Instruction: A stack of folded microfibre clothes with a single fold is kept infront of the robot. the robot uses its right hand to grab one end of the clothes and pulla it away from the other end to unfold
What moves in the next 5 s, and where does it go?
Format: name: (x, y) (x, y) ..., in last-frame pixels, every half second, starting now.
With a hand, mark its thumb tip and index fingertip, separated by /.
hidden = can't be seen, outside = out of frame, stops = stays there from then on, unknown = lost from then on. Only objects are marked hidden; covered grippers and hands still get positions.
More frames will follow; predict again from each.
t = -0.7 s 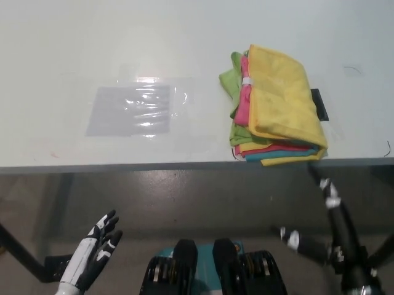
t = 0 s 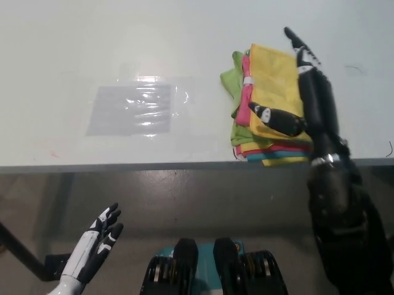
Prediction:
stack of coloured microfibre cloths: (275, 106) (275, 106) (276, 106) (278, 109) (287, 112) (305, 115) (313, 119) stops
left robot hand: (121, 224)/(116, 204) (123, 223)/(118, 202) (128, 220)/(121, 198) (130, 214)/(122, 192) (130, 211)/(122, 189) (130, 212)/(121, 190) (128, 213)/(118, 191) (126, 214)/(116, 192) (126, 217)/(115, 195) (126, 215)/(116, 194) (126, 205)/(119, 185)
right robot hand: (249, 104)/(286, 28) (245, 118)/(271, 53) (256, 120)/(277, 80) (277, 104)/(295, 79) (309, 104)/(331, 84) (339, 120)/(366, 98) outside outside (267, 196)/(332, 127) (255, 220)/(298, 153) (252, 233)/(282, 169)

